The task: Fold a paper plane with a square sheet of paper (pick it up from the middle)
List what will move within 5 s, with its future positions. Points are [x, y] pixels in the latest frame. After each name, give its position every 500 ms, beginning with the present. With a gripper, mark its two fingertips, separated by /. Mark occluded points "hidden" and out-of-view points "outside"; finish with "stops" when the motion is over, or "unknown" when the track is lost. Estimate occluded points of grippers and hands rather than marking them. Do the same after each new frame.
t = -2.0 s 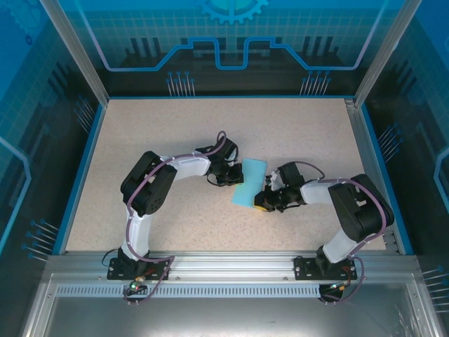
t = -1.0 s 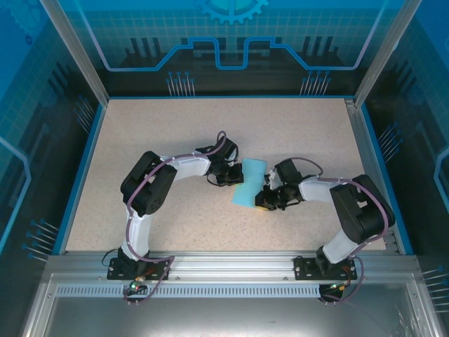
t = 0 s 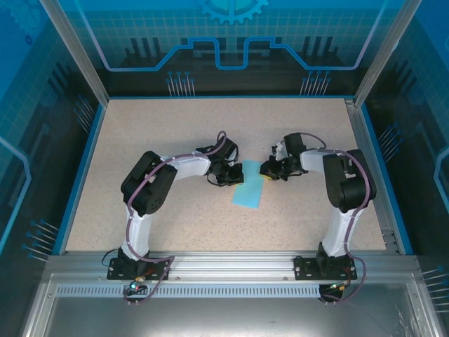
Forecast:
robot's left gripper: [241, 183]/[241, 183] [241, 183]/[241, 183] [241, 183]/[241, 183] [238, 184]/[240, 184] [230, 182]/[233, 181] [227, 180]/[230, 179] [227, 181]/[230, 179] [227, 181]/[230, 179] [227, 181]/[231, 179] [228, 183]/[234, 180] [227, 188]/[233, 185]
robot's right gripper: [259, 174]/[261, 175] [262, 162]/[263, 162] [261, 165]/[262, 166] [259, 162]/[263, 164] [262, 175]/[270, 178] [257, 183]/[262, 185] [253, 181]/[257, 183] [257, 182]/[262, 183] [253, 184]/[257, 185] stops

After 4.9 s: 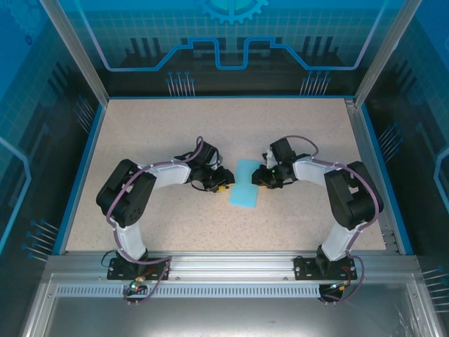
robot's left gripper: [228, 187]/[234, 184] [227, 190]/[234, 186] [227, 198]/[235, 194] [233, 196]/[238, 193] [233, 190]/[238, 186] [236, 183]/[240, 179] [239, 180]/[242, 177] [240, 178]/[243, 175] [240, 179]/[243, 176] [227, 175]/[235, 168] [238, 195]/[240, 194]
robot's right gripper: [253, 183]/[258, 184] [254, 185]/[258, 186] [254, 185]/[258, 187] [254, 185]/[258, 187] [251, 184]/[258, 186] [245, 182]/[254, 183] [231, 202]/[244, 197] [227, 201]/[240, 194] [237, 196]/[238, 195] [250, 189]/[251, 189] [254, 188]/[255, 187]

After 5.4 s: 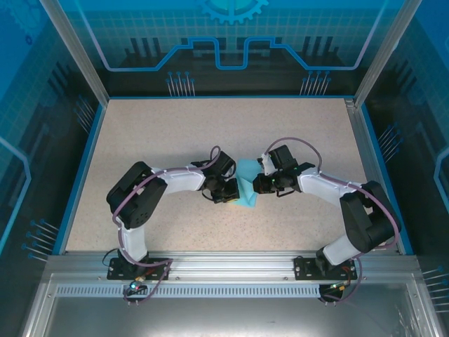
robot's left gripper: [235, 199]/[236, 199] [227, 197]/[228, 197] [226, 197]/[228, 197] [226, 197]/[228, 197] [226, 197]/[228, 196] [226, 197]/[228, 197] [226, 197]/[228, 197] [226, 197]/[228, 197] [229, 191]/[229, 191] [241, 181]/[241, 181] [241, 183]/[241, 183]

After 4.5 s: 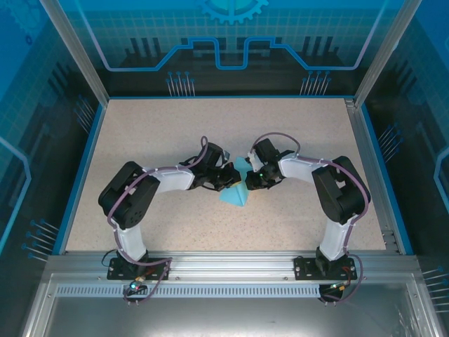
robot's right gripper: [249, 187]/[250, 187] [249, 187]/[250, 187] [249, 187]/[250, 187] [248, 187]/[250, 187] [248, 179]/[251, 180] [236, 195]/[237, 195] [238, 200]/[238, 201] [238, 201]/[239, 201] [239, 203]/[240, 203] [241, 205]/[241, 205] [243, 207]/[243, 207]

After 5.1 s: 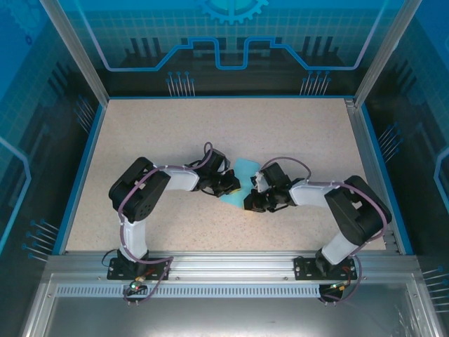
robot's left gripper: [239, 189]/[239, 189] [239, 189]/[239, 189] [239, 188]/[239, 188] [233, 177]/[233, 177] [230, 173]/[230, 173] [238, 174]/[238, 174] [238, 188]/[238, 188] [234, 184]/[235, 184] [229, 178]/[229, 178] [226, 169]/[226, 169] [236, 182]/[236, 181]

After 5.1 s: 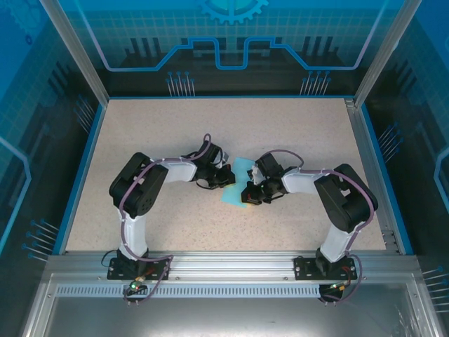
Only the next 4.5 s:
robot's right gripper: [242, 202]/[242, 202] [237, 191]/[237, 191] [236, 193]/[237, 193] [239, 200]/[240, 200] [242, 205]/[243, 205] [247, 209]/[249, 209] [252, 196]/[256, 200] [251, 192]/[256, 196] [248, 183]/[254, 187] [245, 182]/[250, 186]

